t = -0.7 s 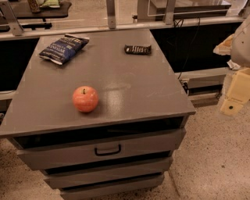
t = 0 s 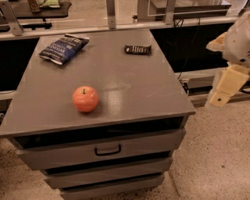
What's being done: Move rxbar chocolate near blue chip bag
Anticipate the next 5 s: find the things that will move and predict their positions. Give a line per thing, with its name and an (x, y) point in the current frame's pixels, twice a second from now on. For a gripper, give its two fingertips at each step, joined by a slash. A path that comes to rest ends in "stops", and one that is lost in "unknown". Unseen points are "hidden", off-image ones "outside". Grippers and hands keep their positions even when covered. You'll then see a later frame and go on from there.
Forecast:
robot gripper with yellow fingers: (211, 108)/(207, 47) (197, 94)/(196, 38) (182, 81)/(185, 29) (172, 72)/(178, 24) (165, 67)/(175, 21) (156, 61)/(170, 17) (147, 55)/(163, 17) (138, 52)/(155, 20) (133, 55)/(150, 28) (132, 57)/(147, 35) (134, 54)/(144, 40)

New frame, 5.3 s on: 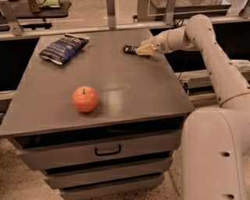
black chocolate rxbar: (136, 50) (136, 49) (136, 46) (132, 42) (130, 41) (121, 43) (104, 47) (95, 51) (87, 54) (83, 55) (84, 56)
robot gripper with yellow fingers: (136, 52)/(141, 44) (137, 49)/(140, 43) (139, 43)/(138, 39) (136, 38)/(135, 35) (134, 37)/(133, 33) (125, 39)/(124, 35) (108, 43)/(106, 39) (98, 46)/(97, 43) (89, 50)/(87, 46) (84, 52)/(85, 44) (84, 57)/(90, 35)

